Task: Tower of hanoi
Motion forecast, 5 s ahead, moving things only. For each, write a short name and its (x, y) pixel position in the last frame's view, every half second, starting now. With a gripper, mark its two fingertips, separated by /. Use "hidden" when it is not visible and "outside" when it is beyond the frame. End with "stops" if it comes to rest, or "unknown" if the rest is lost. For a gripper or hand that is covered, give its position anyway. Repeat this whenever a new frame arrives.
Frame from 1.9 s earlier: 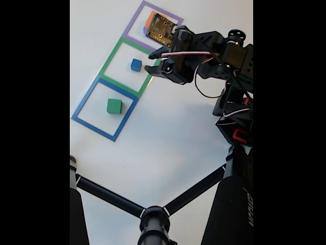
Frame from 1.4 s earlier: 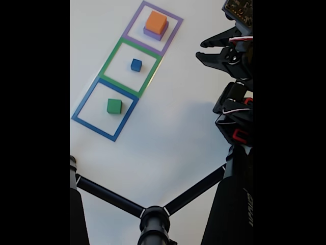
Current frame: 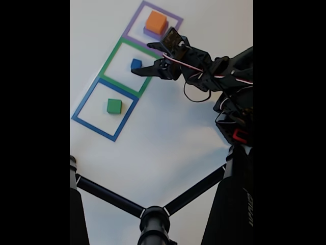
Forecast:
small blue cube: (136, 65) (136, 65) (136, 65) (137, 57) (139, 50) (140, 42) (171, 61) (161, 78) (122, 95) (114, 100) (113, 102)
black robot gripper: (147, 45)/(131, 71) (141, 49)/(127, 75) (139, 54)/(127, 77) (140, 48)/(130, 68) (142, 42)/(132, 58) (143, 36)/(135, 48) (170, 52)/(165, 70) (159, 69)/(157, 87) (120, 87)/(119, 102) (113, 94)/(111, 107) (112, 95)/(110, 109)

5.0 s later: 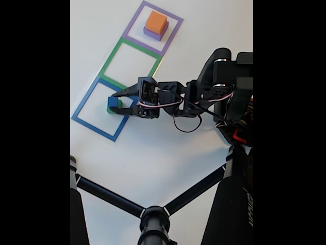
black robot gripper: (112, 95)/(110, 109) (111, 97)/(110, 110) (105, 92)/(102, 117) (142, 70)/(139, 88) (179, 47)/(175, 59) (207, 28)/(201, 36) (196, 22)/(182, 37) (186, 17)/(164, 38) (178, 13)/(149, 39) (177, 14)/(148, 40) (171, 11)/(143, 37)

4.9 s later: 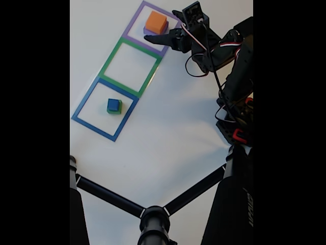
orange block: (156, 23) (156, 23) (155, 23) (155, 21) (153, 18) (158, 16) (179, 20) (169, 32) (153, 45) (136, 59) (134, 60)
black robot gripper: (172, 11)/(144, 37) (166, 12)/(139, 38) (162, 15)/(138, 38) (162, 14)/(146, 28) (161, 11)/(144, 24) (167, 8)/(150, 25) (190, 7)/(171, 31) (179, 19)/(162, 42) (160, 34)/(146, 55) (142, 49)/(130, 67) (140, 51)/(129, 68)

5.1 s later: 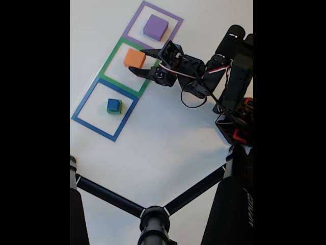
orange block: (134, 59) (137, 64) (136, 65) stops
black robot gripper: (140, 51)/(129, 68) (143, 55)/(132, 72) (141, 55)/(130, 73) (139, 54)/(128, 74) (146, 53)/(136, 72) (165, 51)/(159, 65) (184, 49)/(181, 58) (183, 53)/(182, 61) (149, 65)/(143, 94) (126, 71)/(121, 106) (122, 76)/(118, 111)

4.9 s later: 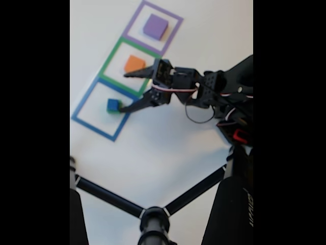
small blue cube: (114, 105) (114, 105) (114, 105) (114, 105) (114, 105) (114, 105) (113, 105) (106, 102) (138, 68) (170, 35) (194, 7)
black robot gripper: (124, 76)/(119, 110) (117, 80)/(113, 114) (115, 86)/(112, 120) (112, 90)/(110, 124) (111, 93)/(108, 120) (111, 96)/(108, 116) (110, 99)/(108, 112) (103, 95)/(102, 109) (139, 62)/(132, 76) (174, 29)/(163, 43) (200, 2)/(185, 16)

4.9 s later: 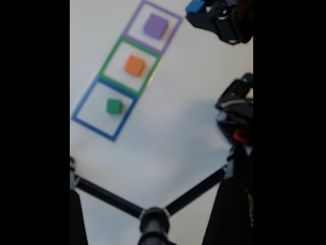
small blue cube: (196, 8) (187, 4) (178, 1) (169, 8) (159, 16) (158, 22) stops
black robot gripper: (202, 2)/(187, 17) (193, 1)/(179, 11) (183, 0)/(171, 6) (173, 5)/(162, 12) (164, 11)/(153, 18) (162, 18)/(152, 25) (164, 18)/(155, 25) (167, 17)/(160, 23) (170, 16)/(164, 22) (178, 29)/(175, 36) (177, 47)/(175, 55)

